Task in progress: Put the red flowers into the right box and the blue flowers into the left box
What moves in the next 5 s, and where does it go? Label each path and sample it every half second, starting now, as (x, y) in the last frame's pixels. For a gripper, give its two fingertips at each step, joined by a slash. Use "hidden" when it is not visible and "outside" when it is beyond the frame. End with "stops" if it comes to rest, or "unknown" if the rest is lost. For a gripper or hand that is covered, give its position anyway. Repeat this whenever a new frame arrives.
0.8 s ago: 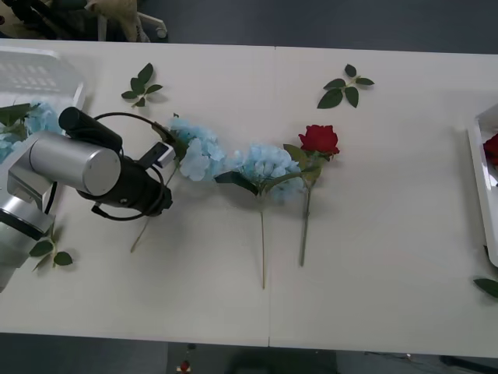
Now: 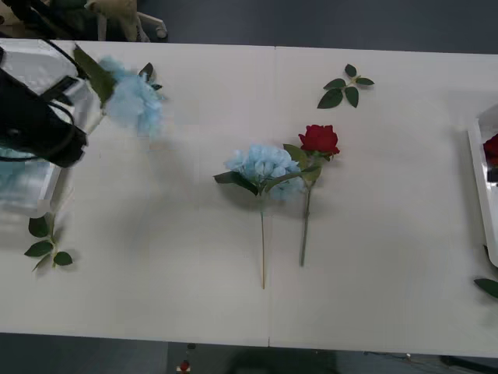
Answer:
blue hydrangea flower: (264, 180) (264, 180) (264, 180) (264, 180) (264, 180) (264, 180) (264, 180) (264, 178) (230, 164) (110, 129) (12, 109)
red rose: (314, 164) (314, 164) (314, 164) (314, 164) (313, 163) (313, 162) (316, 160) (345, 136) (387, 101) hidden hidden
robot's left gripper: (76, 154)/(76, 154) outside outside outside (157, 150)/(131, 132) (247, 198)/(218, 185) (278, 208)/(250, 194) (262, 200)/(261, 200) (247, 186)/(247, 186) (79, 141)/(79, 141) outside
robot's right gripper: (492, 178)/outside (387, 173)/(413, 180) (326, 153)/(349, 158) (316, 163)/(340, 165) (300, 156)/(325, 159) (298, 156)/(320, 157) (312, 156)/(312, 156) (334, 146)/(334, 146) (443, 86)/(444, 86) outside outside

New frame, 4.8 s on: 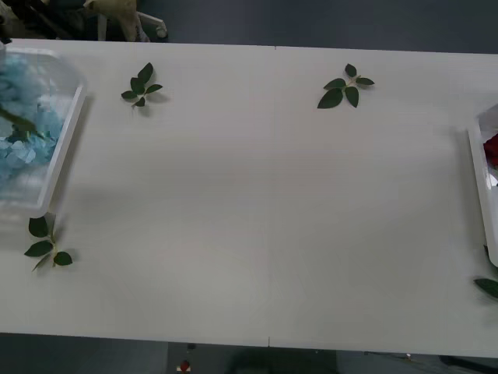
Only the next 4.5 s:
blue hydrangea flower: (12, 103) (11, 119) (9, 136) (8, 152) stops
robot's left gripper: outside outside outside outside (115, 123)/(95, 107) (196, 170)/(184, 138) (244, 194)/(240, 148) (249, 217)/(247, 170) stops
robot's right gripper: outside outside outside outside (473, 158)/(481, 133) (419, 173)/(419, 145) (369, 211)/(364, 183) (350, 225)/(343, 197) (346, 224)/(339, 196) (346, 225)/(339, 195)

